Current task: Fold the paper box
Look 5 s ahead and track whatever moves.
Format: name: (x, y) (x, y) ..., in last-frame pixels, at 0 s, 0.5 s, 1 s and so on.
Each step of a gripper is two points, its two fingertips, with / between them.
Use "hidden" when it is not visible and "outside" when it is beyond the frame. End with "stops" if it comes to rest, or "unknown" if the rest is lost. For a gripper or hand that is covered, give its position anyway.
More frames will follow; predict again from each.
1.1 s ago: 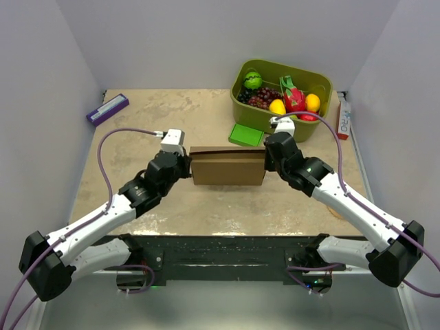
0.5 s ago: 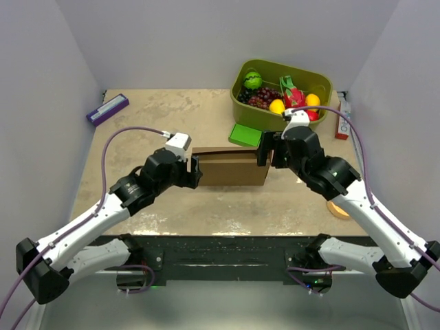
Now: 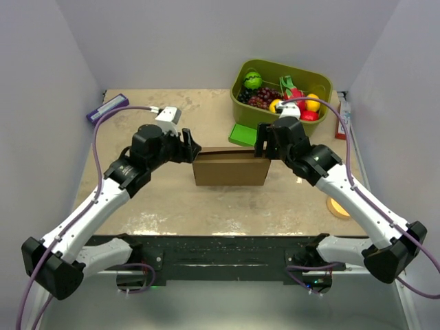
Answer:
robot's left gripper: (184, 143)/(200, 146) (188, 146)/(201, 149) (189, 154)/(200, 157) (188, 156)/(199, 158) (185, 150)/(198, 152) (181, 151)/(193, 152) (186, 155)/(193, 155) (190, 158)/(192, 158) (190, 161)/(191, 161) (190, 161)/(191, 161) (186, 153)/(193, 154)
robot's right gripper: (257, 145)/(278, 145) (258, 147)/(277, 147) (259, 154)/(276, 155) (258, 154)/(275, 155) (263, 150)/(282, 151) (269, 155)/(286, 156) (269, 158)/(282, 159) (268, 160)/(280, 161) (267, 160)/(279, 161) (265, 162)/(279, 163) (259, 146)/(279, 147)

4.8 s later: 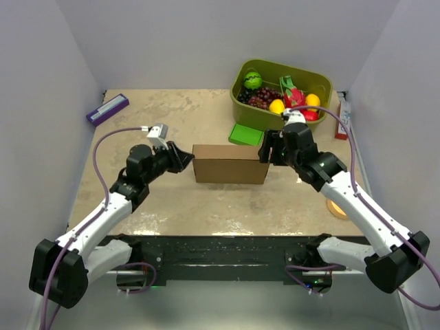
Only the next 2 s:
brown cardboard box: (231, 164) (231, 167) (232, 170) (231, 176) (230, 179)
robot's left gripper: (189, 155)/(193, 155) (186, 152)/(197, 153) (187, 162)/(196, 164) (172, 180)/(189, 181) (139, 142)/(162, 141)
robot's right gripper: (260, 152)/(277, 153) (258, 152)/(277, 152) (259, 166)/(274, 166) (261, 175)/(284, 175) (285, 146)/(307, 152)

